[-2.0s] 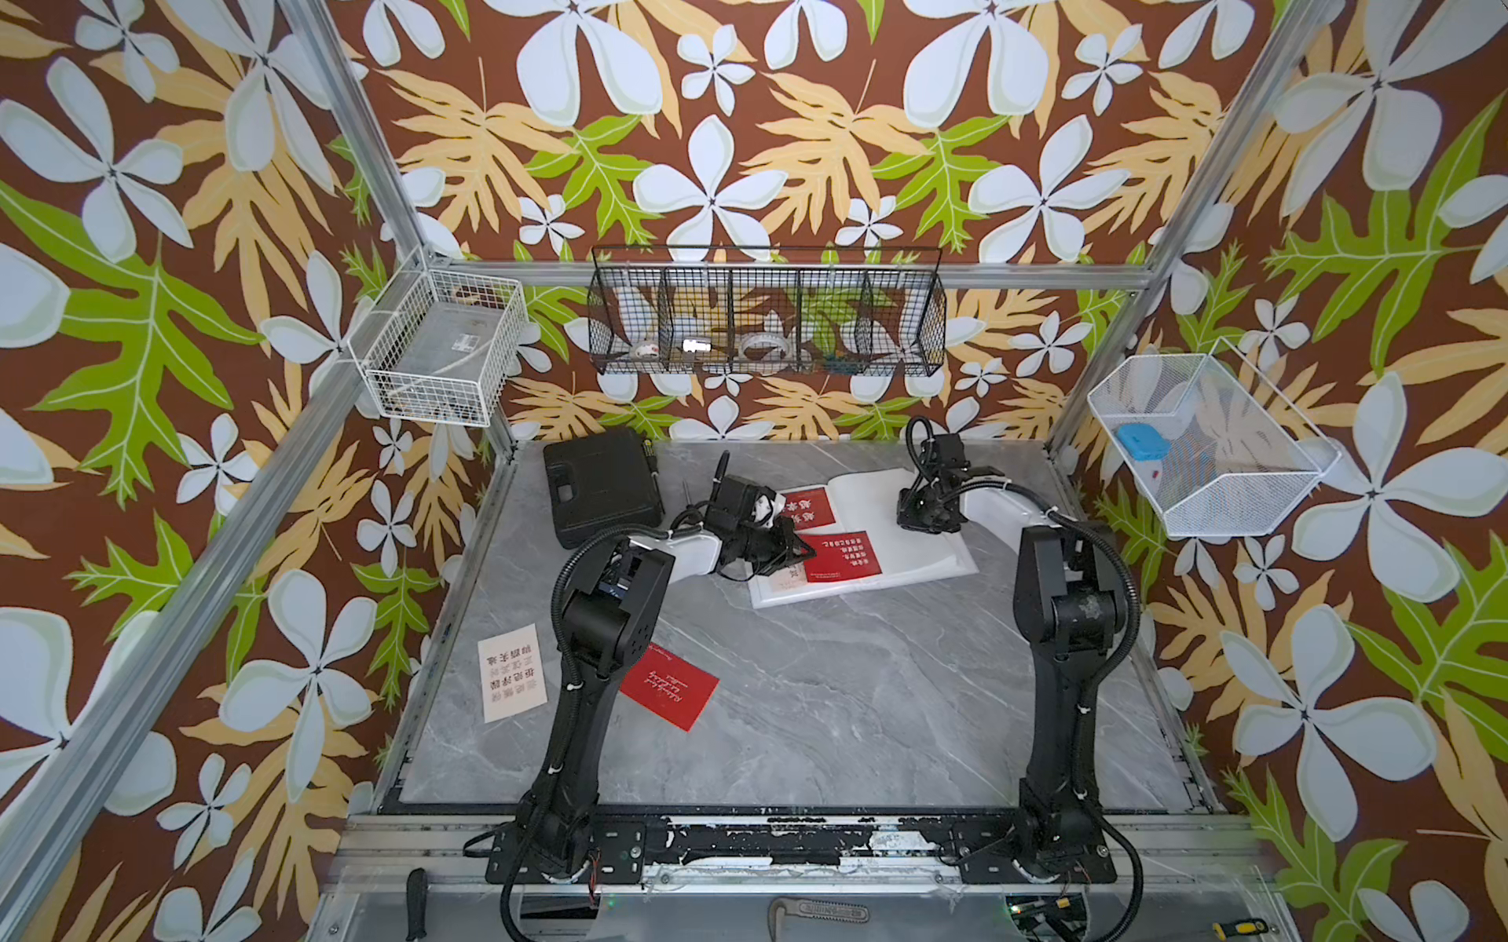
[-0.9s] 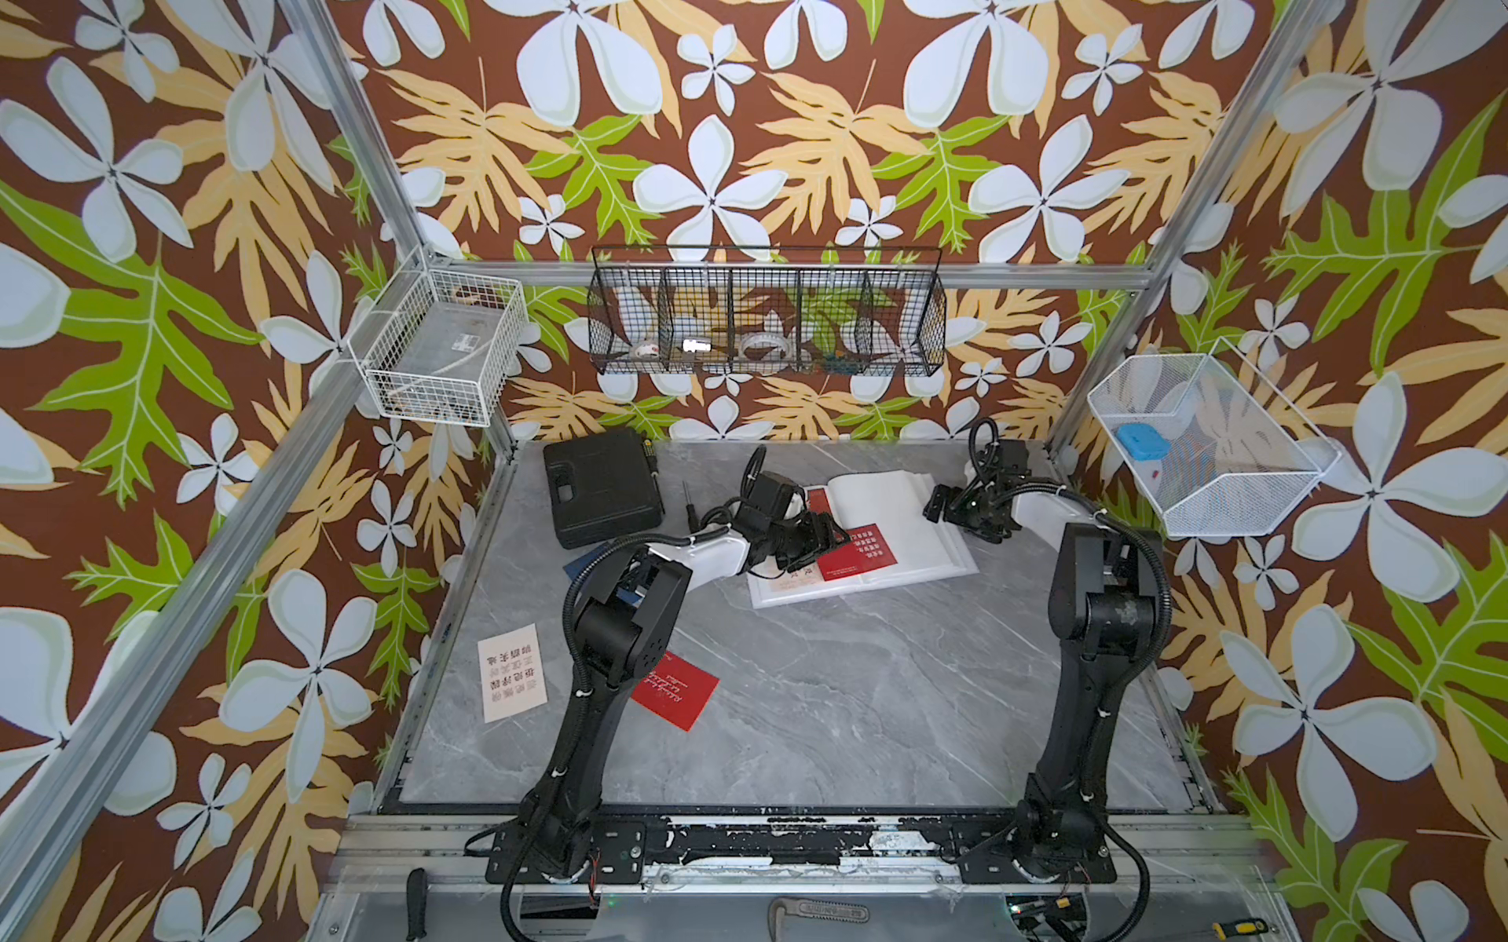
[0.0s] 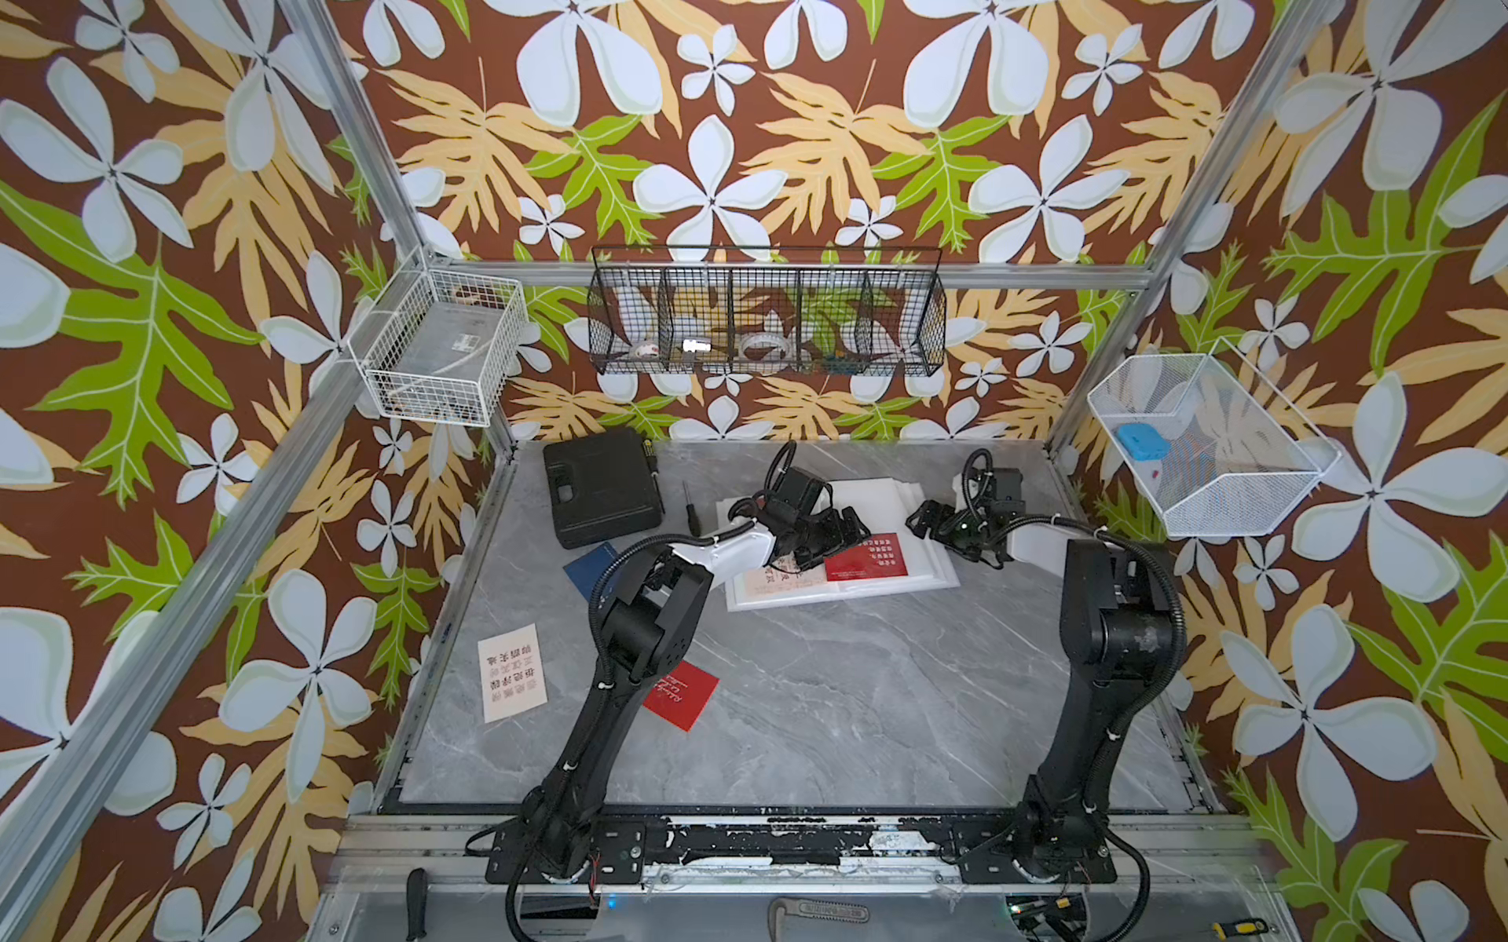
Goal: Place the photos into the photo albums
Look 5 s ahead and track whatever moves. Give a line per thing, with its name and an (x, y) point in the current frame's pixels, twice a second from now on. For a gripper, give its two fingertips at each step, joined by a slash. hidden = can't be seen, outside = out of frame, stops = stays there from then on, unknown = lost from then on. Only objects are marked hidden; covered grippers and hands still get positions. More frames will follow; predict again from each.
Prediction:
robot's left gripper: (834, 554)/(871, 534) (835, 561)/(872, 535) (827, 571)/(871, 550) (846, 566)/(888, 542) (838, 563)/(884, 540) (766, 548)/(818, 533) (659, 639)/(708, 609) (636, 686)/(679, 646) (679, 662)/(720, 626) (633, 684)/(677, 643) (649, 680)/(688, 641)
robot's right gripper: (906, 528)/(942, 546) (909, 529)/(945, 548) (910, 539)/(948, 557) (907, 541)/(947, 559) (910, 540)/(950, 559) (901, 513)/(943, 528) (780, 567)/(820, 567) (750, 598)/(786, 596) (753, 610)/(789, 607) stops

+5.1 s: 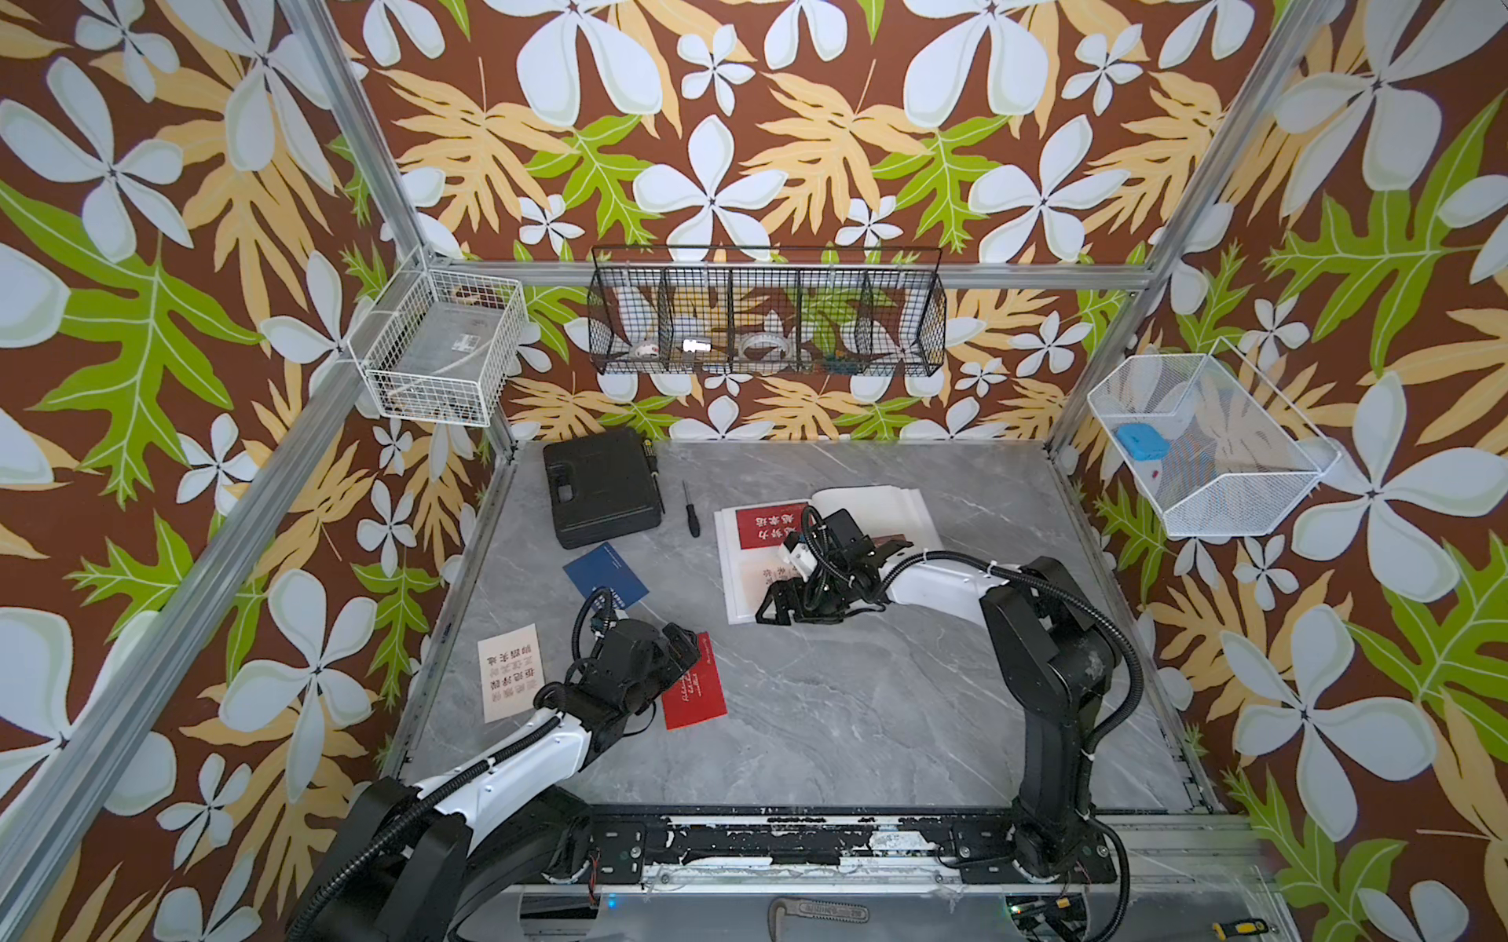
bright red card with small text: (690, 681) (707, 683) (712, 681) (733, 674) (733, 676) (738, 678) (744, 681) (749, 683) (749, 683) (749, 681) (754, 652)
robot's left gripper: (655, 678)/(693, 641) (673, 685)/(712, 650) (681, 699)/(724, 668) (710, 698)/(754, 667) (693, 677)/(741, 651) (694, 674)/(738, 647) (691, 664)/(732, 635) (701, 668)/(739, 638) (697, 676)/(731, 642) (690, 675)/(724, 640) (692, 632)/(735, 604)
robot's right gripper: (758, 619)/(794, 619) (739, 625)/(770, 626) (740, 638)/(765, 640) (765, 625)/(791, 627) (752, 652)/(775, 650) (737, 648)/(758, 649) (728, 638)/(747, 643) (731, 640)/(750, 645) (736, 642)/(752, 646) (749, 647)/(752, 647) (757, 625)/(758, 625)

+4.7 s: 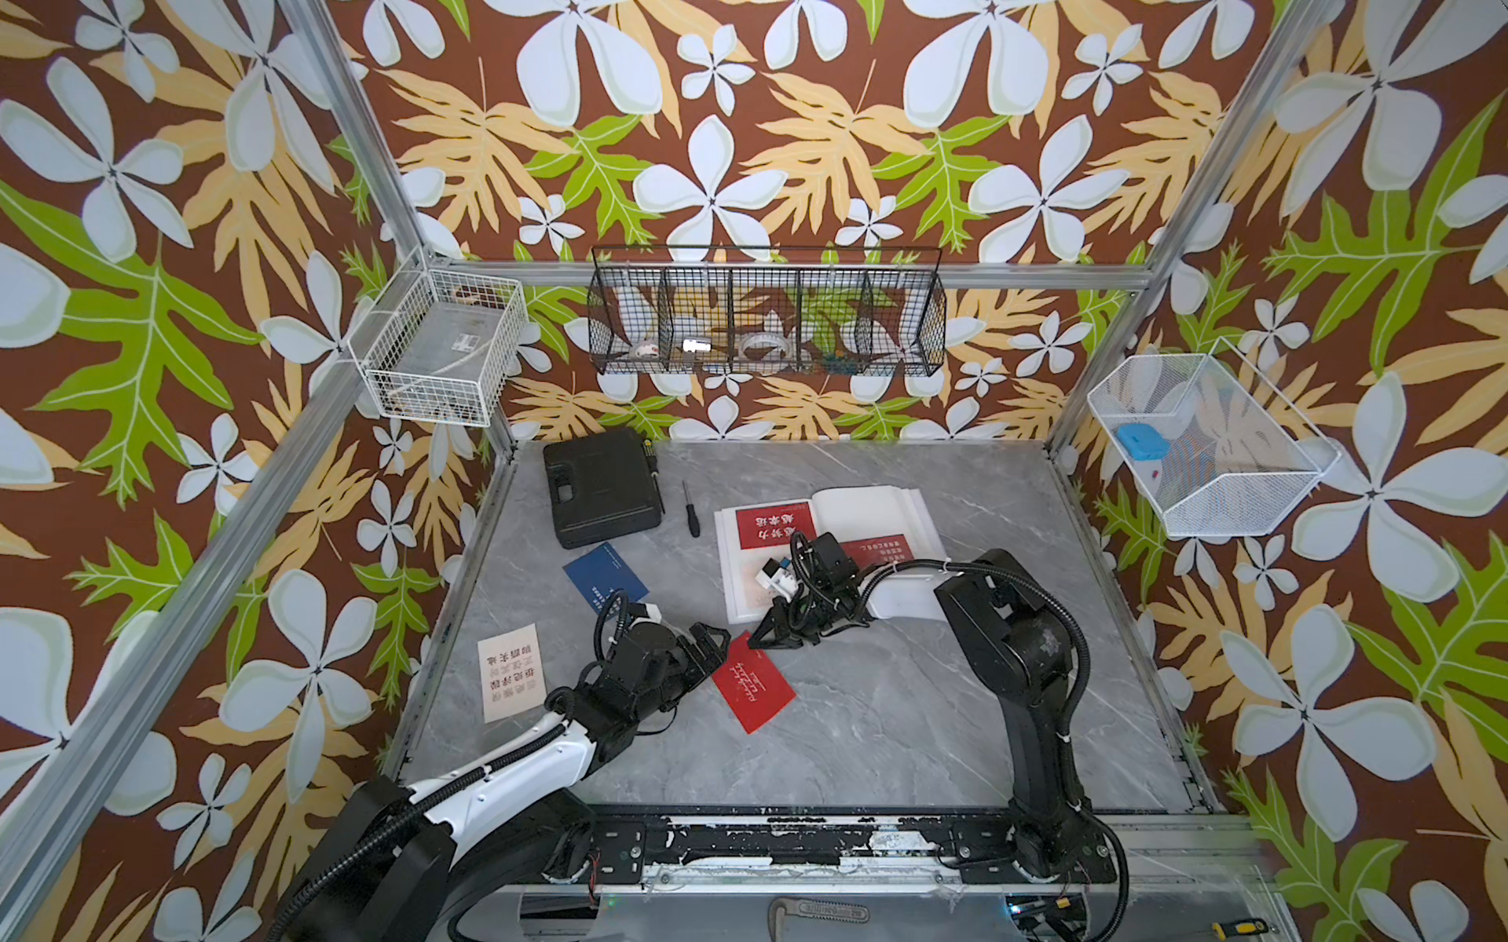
bright red card with small text: (749, 681) (756, 633) (780, 534) (806, 438) (806, 444) (808, 449) (799, 459) (781, 490) (776, 516) stops
robot's left gripper: (690, 667)/(726, 633) (695, 610)/(741, 585) (740, 555)/(773, 524) (775, 489)/(795, 456) (793, 466)/(803, 448) (801, 459)/(803, 454) (793, 463)/(793, 462) (770, 494)/(771, 493) (768, 520)/(769, 520) stops
robot's right gripper: (752, 646)/(753, 646) (761, 595)/(762, 595) (797, 483)/(798, 484) (842, 427)/(842, 428) (846, 434)/(846, 435) (848, 445)/(848, 446) (864, 440)/(865, 461) (858, 489)/(872, 497) (871, 516)/(880, 519) stops

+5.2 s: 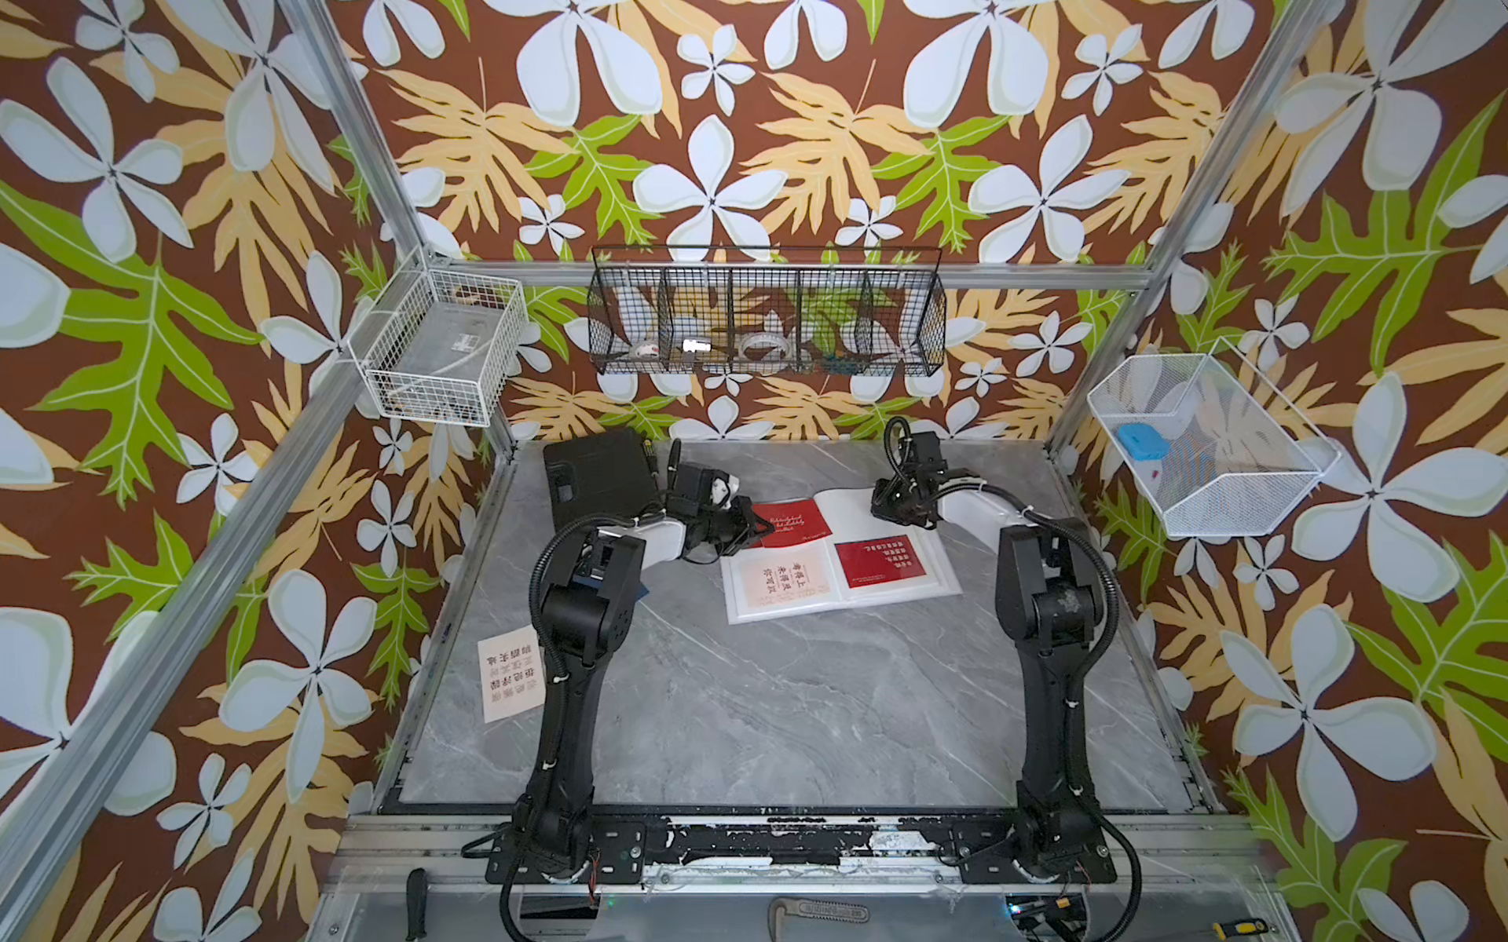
bright red card with small text: (787, 523) (787, 523) (789, 523) (799, 520) (808, 520) (815, 519) (830, 518) (834, 518) (834, 518) (841, 518) (851, 518)
robot's left gripper: (772, 527)/(772, 526) (770, 528)/(771, 527) (774, 528)/(775, 527) (784, 523)/(785, 523) (786, 526)/(797, 515) (784, 520)/(805, 502) (806, 516)/(828, 498) (820, 524)/(844, 503) (792, 523)/(828, 503) (813, 520)/(848, 499) (831, 522)/(862, 497)
robot's right gripper: (877, 511)/(885, 513) (876, 509)/(884, 512) (876, 509)/(884, 511) (876, 508)/(885, 511) (884, 508)/(904, 515) (893, 512)/(918, 521) (902, 516)/(932, 527) stops

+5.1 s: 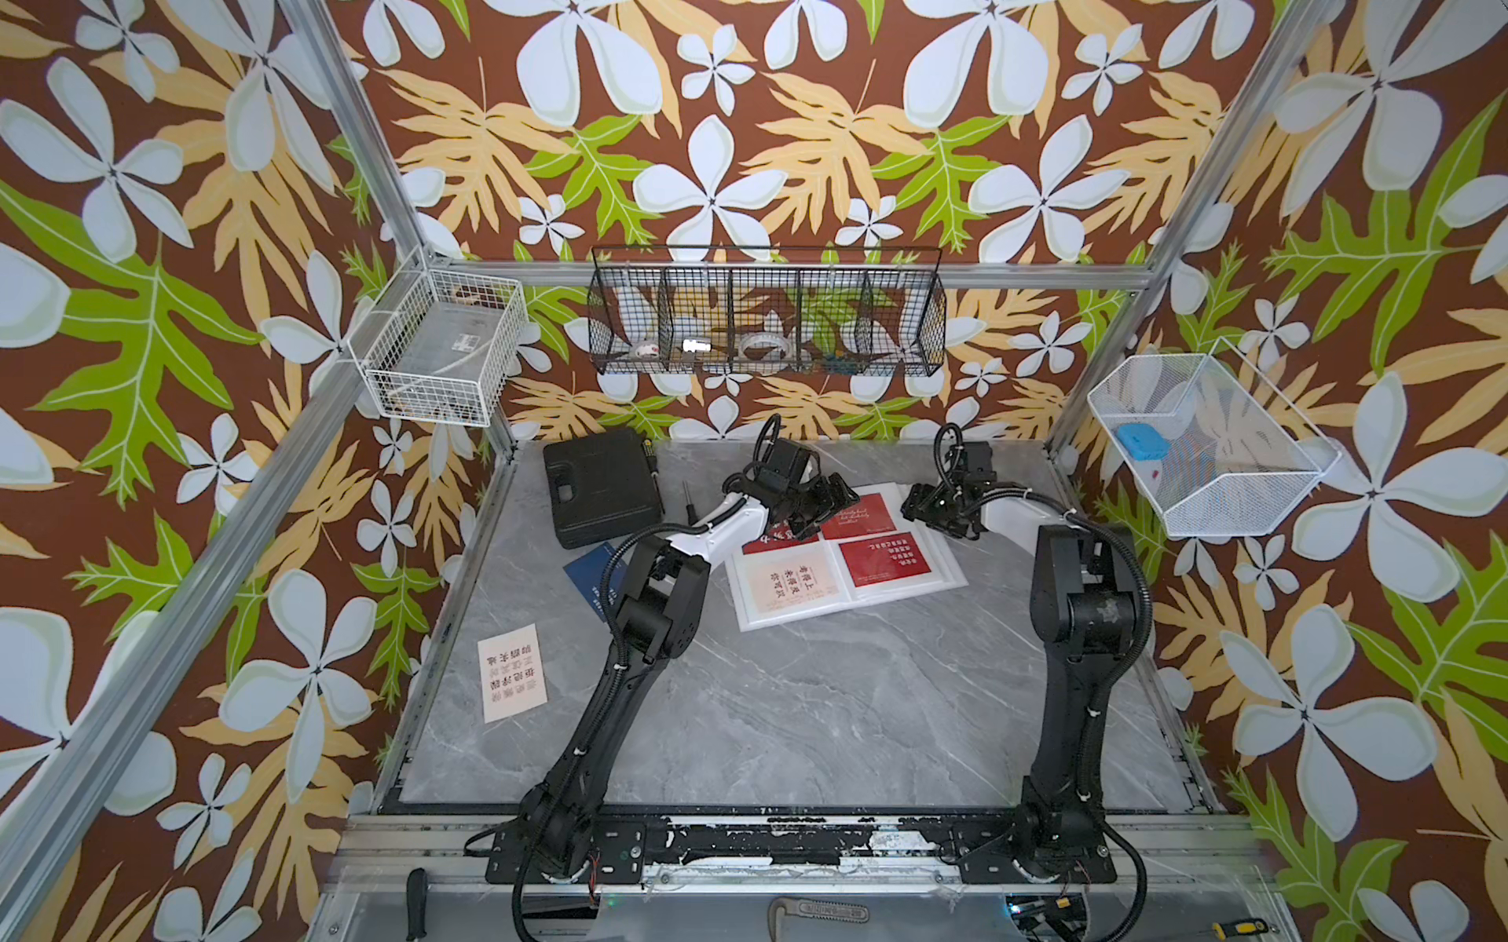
white photo album: (841, 553) (806, 565) stops
dark red card with white characters: (884, 558) (846, 575) (844, 577) (845, 577) (851, 577) (860, 575) (862, 575) (860, 578) (851, 584) stops
bright red card with small text: (853, 518) (822, 532) (822, 532) (828, 534) (836, 532) stops
robot's left gripper: (830, 522)/(861, 498) (789, 520)/(826, 501) (781, 521)/(823, 508) (792, 532)/(835, 520) (802, 539)/(846, 524) (814, 538)/(856, 521) (817, 539)/(852, 525) (819, 535)/(862, 521) (791, 540)/(838, 529) (743, 560)/(790, 549) (734, 566)/(781, 557)
robot's right gripper: (900, 511)/(930, 523) (881, 532)/(910, 545) (882, 536)/(912, 551) (880, 535)/(910, 549) (877, 533)/(907, 547) (880, 528)/(911, 541) (874, 529)/(906, 540) (874, 534)/(907, 547) (873, 538)/(905, 551) (864, 555)/(897, 566) (862, 553)/(894, 565)

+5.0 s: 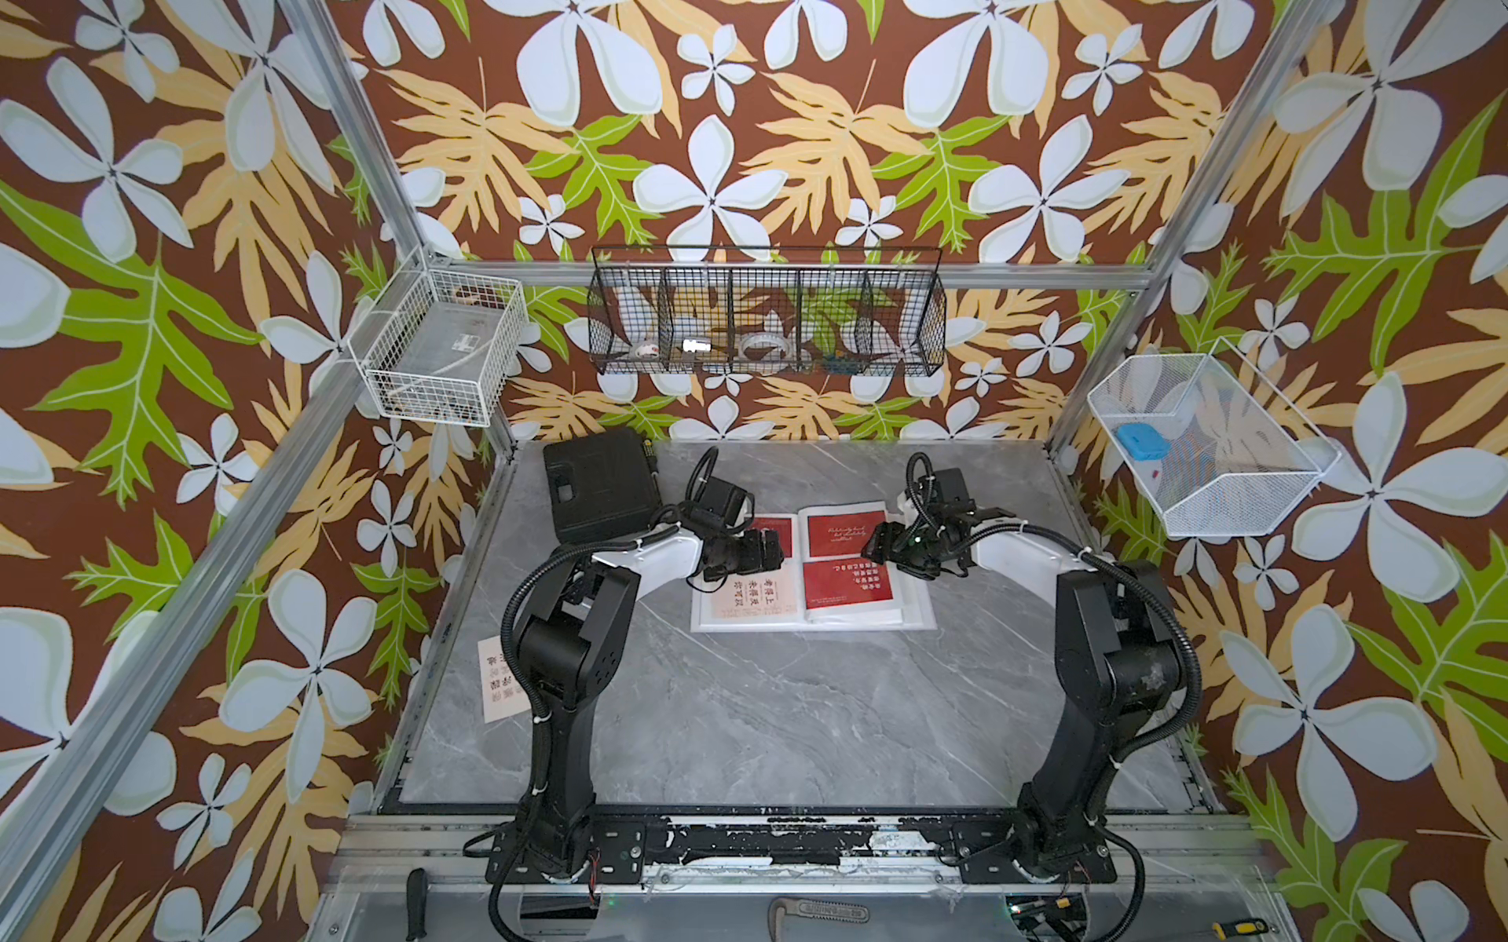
white photo album: (811, 568) (811, 567) (811, 566) (811, 570) (811, 570) (829, 574) (858, 579) stops
robot's left gripper: (734, 566)/(781, 557) (733, 565)/(779, 554) (702, 538)/(747, 521) (645, 530)/(693, 506) (662, 568)/(709, 550) (719, 569)/(762, 558) (696, 544)/(741, 524) (602, 558)/(649, 535) (608, 577)/(654, 553) (656, 605)/(703, 580) (596, 564)/(644, 535)
robot's right gripper: (862, 553)/(894, 565) (849, 548)/(871, 560) (821, 519)/(831, 523) (725, 512)/(754, 519) (782, 510)/(813, 519) (817, 514)/(850, 524) (802, 511)/(833, 518) (770, 529)/(801, 532) (773, 530)/(804, 533) (771, 527)/(801, 530) (751, 532)/(779, 534)

